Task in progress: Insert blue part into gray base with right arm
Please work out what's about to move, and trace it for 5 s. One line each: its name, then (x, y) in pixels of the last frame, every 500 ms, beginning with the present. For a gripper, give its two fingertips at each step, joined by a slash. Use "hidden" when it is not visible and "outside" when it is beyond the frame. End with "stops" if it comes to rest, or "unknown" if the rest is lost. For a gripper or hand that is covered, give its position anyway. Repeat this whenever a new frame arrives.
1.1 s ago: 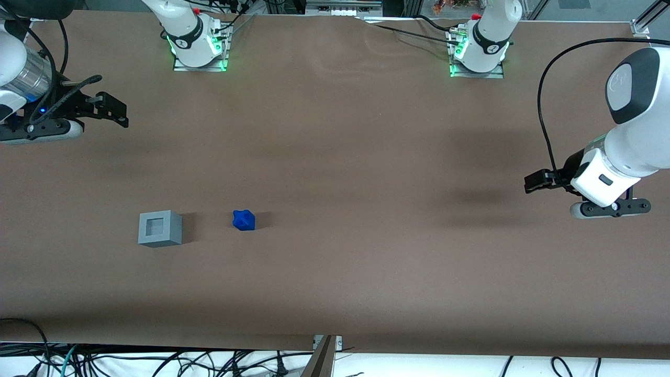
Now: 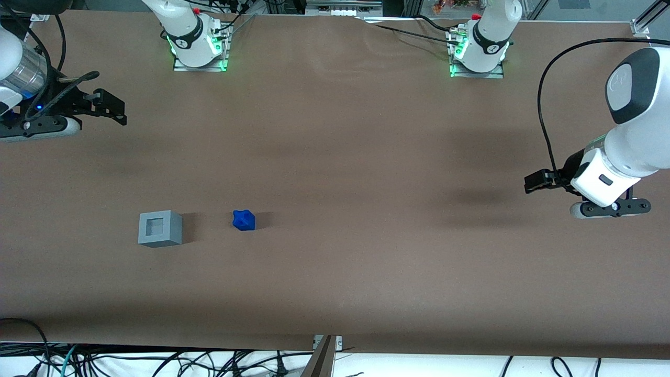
blue part: (244, 220) (244, 220) (244, 220) (244, 220) (244, 220) (244, 220) (244, 220) (219, 219) (181, 218) (149, 217) (140, 217)
gripper: (82, 126)/(122, 122) (79, 128)/(120, 123) (82, 130)/(122, 126) (113, 152)/(151, 147) (208, 200)/(239, 200) (222, 214)/(251, 215) (229, 221)/(255, 222) (230, 225)/(245, 226) (183, 225)/(200, 223) (137, 219)/(154, 213) (130, 219)/(146, 215)

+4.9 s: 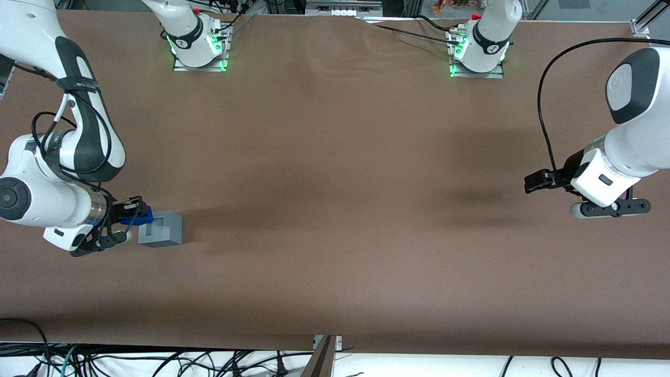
blue part: (138, 216) (144, 220) (149, 222) stops
gripper: (128, 219)/(145, 214) (134, 223)/(150, 219) (138, 225)/(154, 222) (140, 227)/(155, 224) (142, 230)/(158, 227) (140, 231)/(160, 228) (114, 229)/(148, 223) (74, 156)/(115, 150) (69, 135)/(109, 131) (64, 135)/(105, 130) (58, 134)/(100, 128)

